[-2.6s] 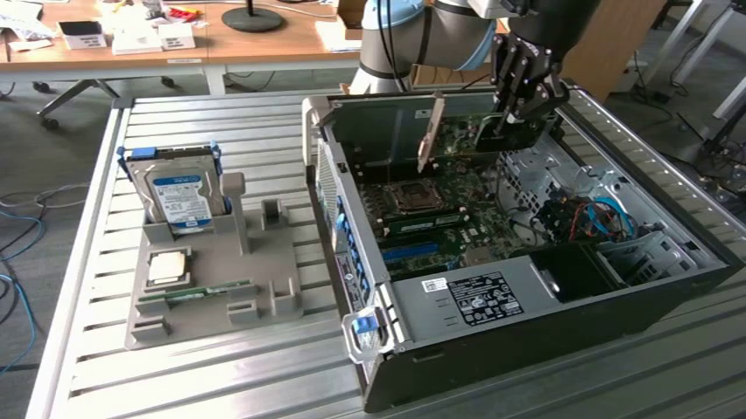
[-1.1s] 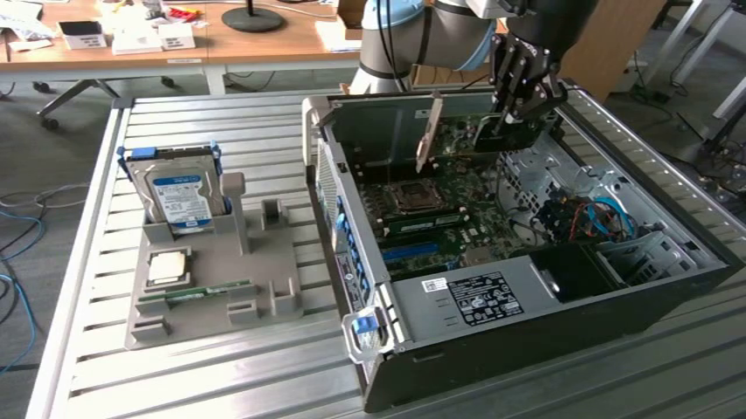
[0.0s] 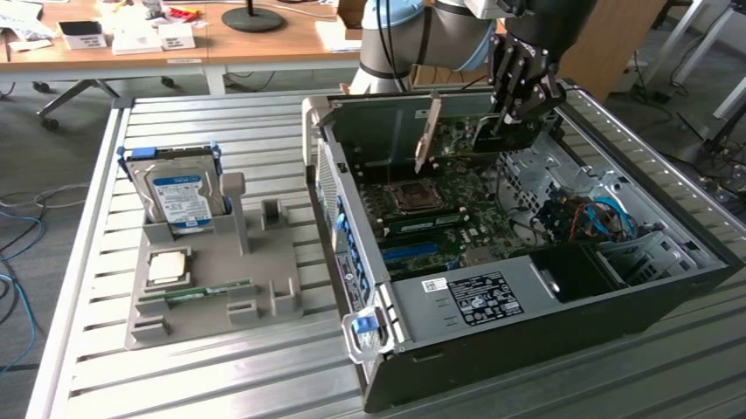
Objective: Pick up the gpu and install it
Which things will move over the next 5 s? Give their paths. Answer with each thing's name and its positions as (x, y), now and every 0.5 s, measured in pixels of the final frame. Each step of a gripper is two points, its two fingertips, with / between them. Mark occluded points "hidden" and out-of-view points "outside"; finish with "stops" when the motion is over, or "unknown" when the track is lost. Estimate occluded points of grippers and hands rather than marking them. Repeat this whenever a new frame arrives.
gripper: (494, 124)/(500, 133) (494, 124)/(500, 133) (493, 126)/(499, 135) (493, 127)/(499, 136) (493, 127)/(499, 136) (493, 127)/(498, 136) (489, 128)/(494, 136) (490, 130)/(495, 139) (493, 134)/(498, 143) (495, 137)/(500, 146) (496, 139)/(501, 148)

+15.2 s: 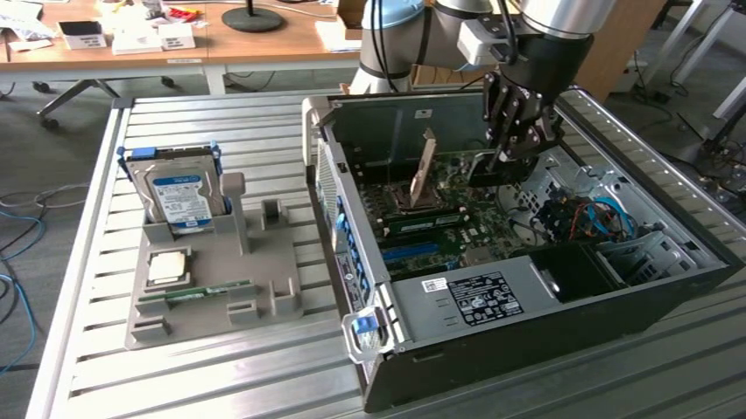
graphics card with metal bracket: (474, 170) (471, 174) (467, 178) (463, 181) (460, 183) (458, 186) (458, 188) (457, 189) stops
gripper: (490, 160)/(495, 169) (488, 164)/(493, 173) (484, 168)/(490, 178) (482, 169)/(487, 179) (477, 173)/(483, 183) (475, 176)/(480, 186) (475, 177)/(480, 186) stops

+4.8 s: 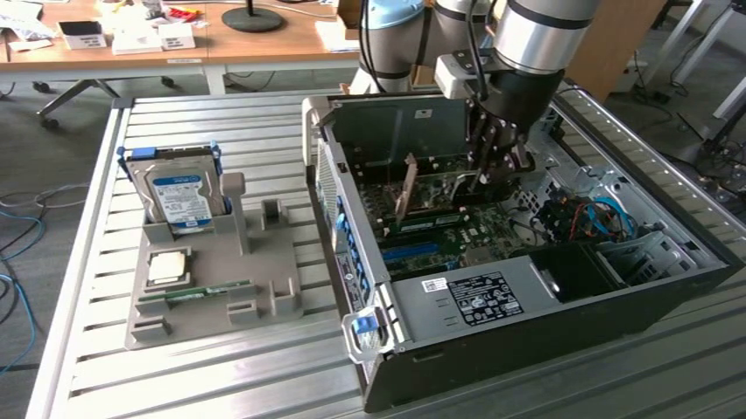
graphics card with metal bracket: (455, 192) (452, 195) (448, 199) (445, 202) (442, 204) (440, 206) (439, 207) stops
gripper: (473, 180)/(478, 190) (470, 183)/(475, 192) (466, 188)/(471, 197) (463, 192)/(468, 201) (460, 196)/(465, 206) (459, 198)/(463, 207) (457, 198)/(462, 208) stops

